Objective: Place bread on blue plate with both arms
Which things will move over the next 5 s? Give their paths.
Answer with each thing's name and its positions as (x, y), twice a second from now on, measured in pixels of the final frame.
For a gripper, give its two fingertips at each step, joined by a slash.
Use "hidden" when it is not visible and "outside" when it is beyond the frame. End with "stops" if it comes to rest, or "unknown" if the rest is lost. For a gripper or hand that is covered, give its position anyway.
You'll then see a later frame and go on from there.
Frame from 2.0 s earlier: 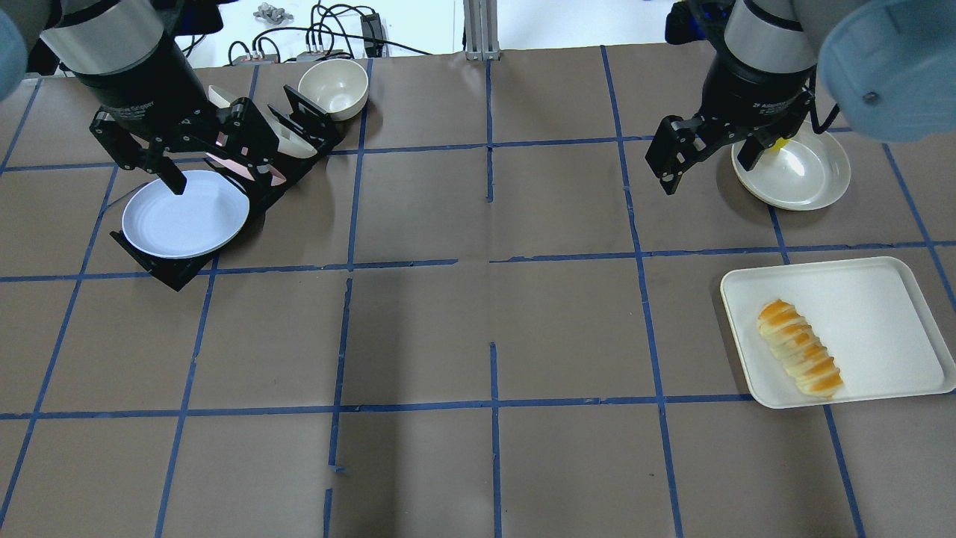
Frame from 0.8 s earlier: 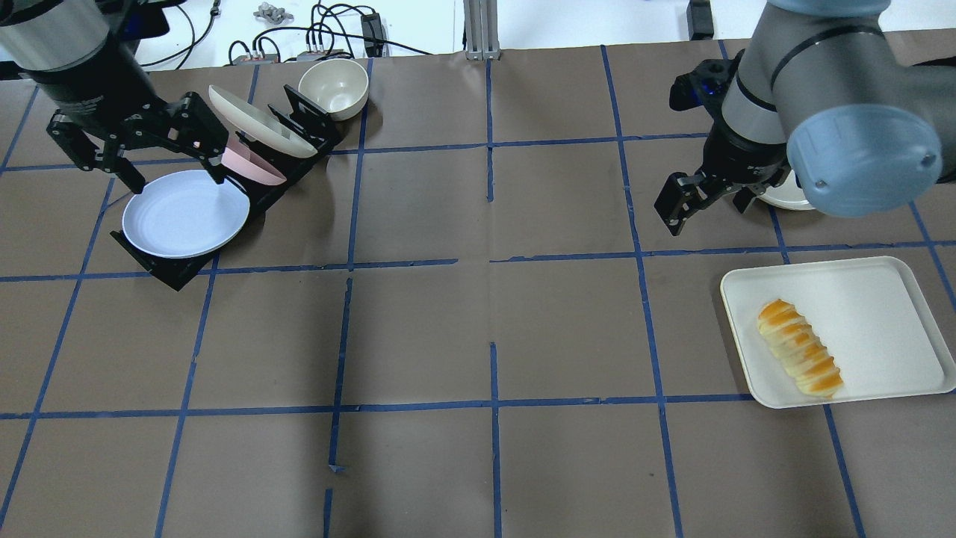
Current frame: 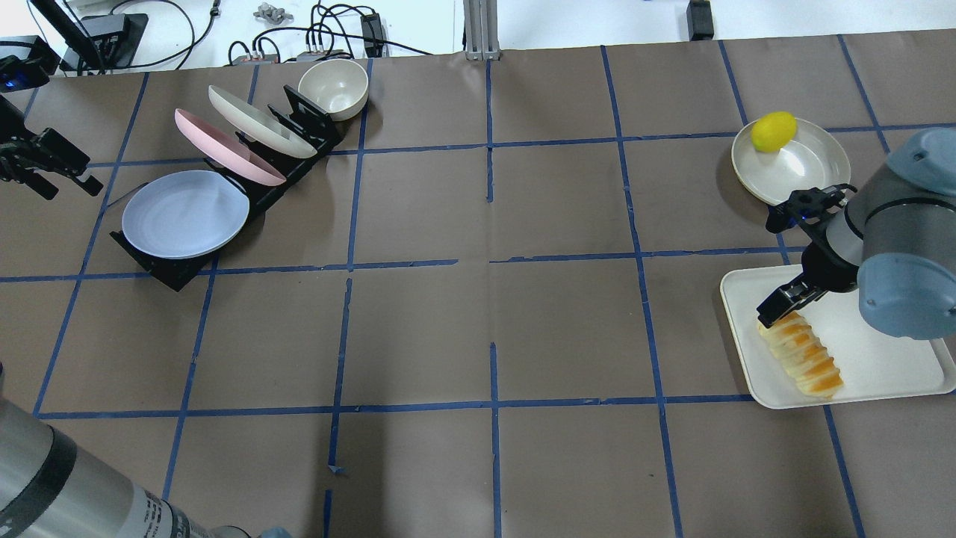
blue plate: (185, 214) (185, 214) (185, 214) (183, 212) (178, 208) (182, 199) (186, 189) (226, 193) (334, 211) (447, 230) (461, 239)
golden ridged bread roll: (799, 347) (799, 347) (799, 347) (806, 341) (815, 326) (796, 294) (777, 262) (743, 255) (704, 272) (668, 289) (626, 291)
robot's left gripper: (55, 195)/(97, 191) (104, 198)/(136, 193) (126, 204)/(154, 199) (138, 207)/(152, 205) (134, 196)/(135, 196) (94, 185)/(96, 184) (95, 172)/(96, 172) (192, 179)/(194, 179) (320, 190)/(322, 190) (406, 203)/(408, 204) (429, 202)/(437, 204)
robot's right gripper: (765, 319)/(810, 295) (764, 329)/(809, 306) (766, 329)/(809, 308) (773, 327)/(794, 317) (795, 300)/(805, 296) (809, 259)/(819, 255) (774, 211)/(783, 209) (706, 213)/(716, 210) (677, 225)/(686, 223) (665, 246)/(674, 245) (624, 254)/(632, 253)

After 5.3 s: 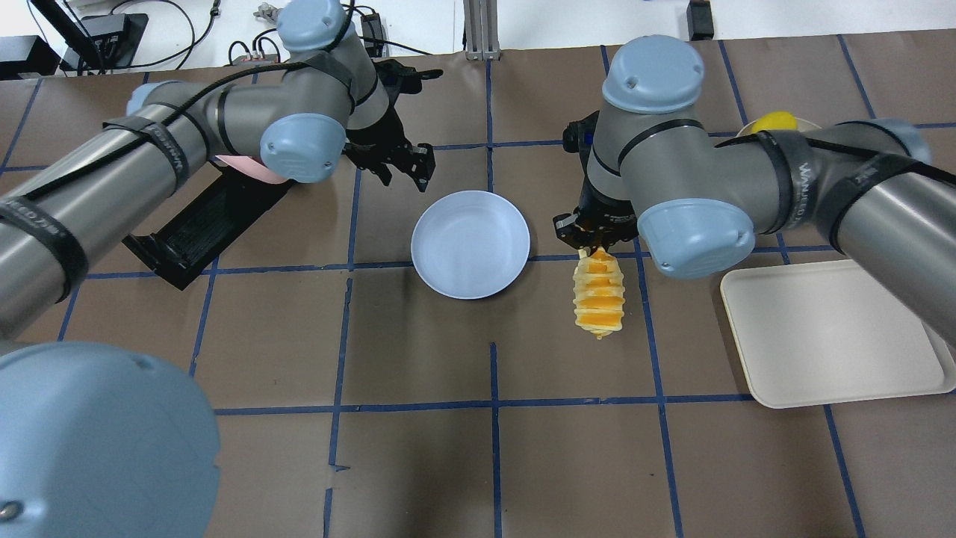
golden ridged bread roll: (599, 293) (543, 276) (502, 268) (475, 265) (474, 263) (476, 257) stops
robot's left gripper: (395, 181)/(424, 185) (288, 163)/(346, 167) (238, 163)/(305, 169) (227, 171)/(298, 172) (220, 173)/(292, 173) (204, 171)/(279, 172) (185, 167)/(264, 170) (170, 155)/(253, 158) stops
robot's right gripper: (592, 252)/(599, 251) (521, 233)/(527, 233) (479, 238)/(485, 237) (471, 231)/(477, 230) (466, 231)/(477, 229) (450, 227)/(493, 219) (449, 191)/(503, 179) (522, 147)/(579, 133) (590, 161)/(657, 150) (642, 201)/(717, 190) (655, 207)/(732, 195)

